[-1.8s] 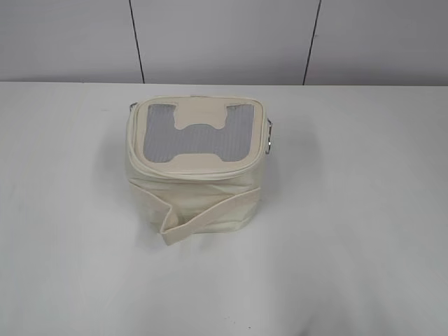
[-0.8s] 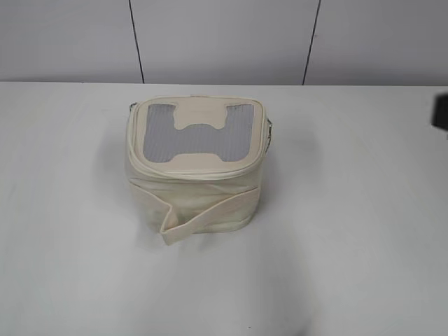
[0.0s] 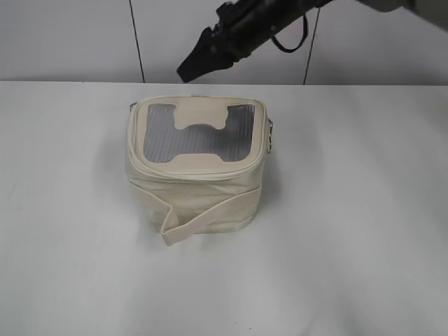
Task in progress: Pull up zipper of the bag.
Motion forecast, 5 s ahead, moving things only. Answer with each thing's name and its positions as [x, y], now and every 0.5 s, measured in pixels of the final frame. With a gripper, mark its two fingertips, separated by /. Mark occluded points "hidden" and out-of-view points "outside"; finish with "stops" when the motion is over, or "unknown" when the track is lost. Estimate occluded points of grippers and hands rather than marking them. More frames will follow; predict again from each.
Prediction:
metal ring zipper pull: [132, 112] [131, 113] [127, 117] [126, 117] [126, 117] [126, 117] [119, 127] [110, 155] [161, 193] [193, 193] [189, 193]
robot's left gripper: outside outside outside [66, 94]/[77, 115] [111, 105]/[118, 130] [128, 122]/[130, 131] [107, 132]/[107, 132] [84, 175]/[84, 175] [195, 207]/[195, 207] [163, 184]/[173, 202] [141, 62]/[154, 70]
robot's right gripper: [180, 76]/[188, 71] [160, 103]/[166, 99] [164, 104]/[165, 103] [164, 104]/[165, 103] [164, 104]/[165, 103] [164, 104]/[165, 103] [164, 104]/[165, 103] [163, 104]/[165, 103] [163, 104]/[165, 103] [196, 80]/[206, 81] [293, 48]/[300, 52]

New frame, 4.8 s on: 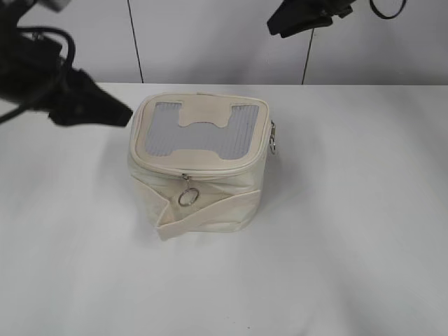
metal ring zipper pull: [188, 192] [192, 193] [191, 192] [190, 192] [191, 192] [192, 192] [187, 190] [174, 185] stops
metal ring zipper pull: [272, 139] [272, 139] [272, 140] [272, 142] [275, 145] [278, 148] [248, 161] [184, 187] [183, 193] [187, 195] [189, 195]
robot's left gripper: [109, 110]/[124, 122] [216, 57]/[223, 66] [242, 89]/[249, 99] [241, 103]/[242, 105] [241, 104]/[242, 105] [241, 104]/[241, 105] [241, 104]/[242, 105] [247, 106]/[248, 106] [247, 95]/[257, 97] [198, 36]/[206, 36] outside
robot's right gripper: [269, 30]/[278, 33] [305, 98]/[317, 98] [283, 140]/[301, 138] [273, 153]/[292, 150] [265, 159]/[284, 155] [267, 153]/[267, 153] [278, 178]/[278, 178] [171, 211]/[171, 211] [193, 259]/[220, 249] [376, 292]/[407, 275] outside

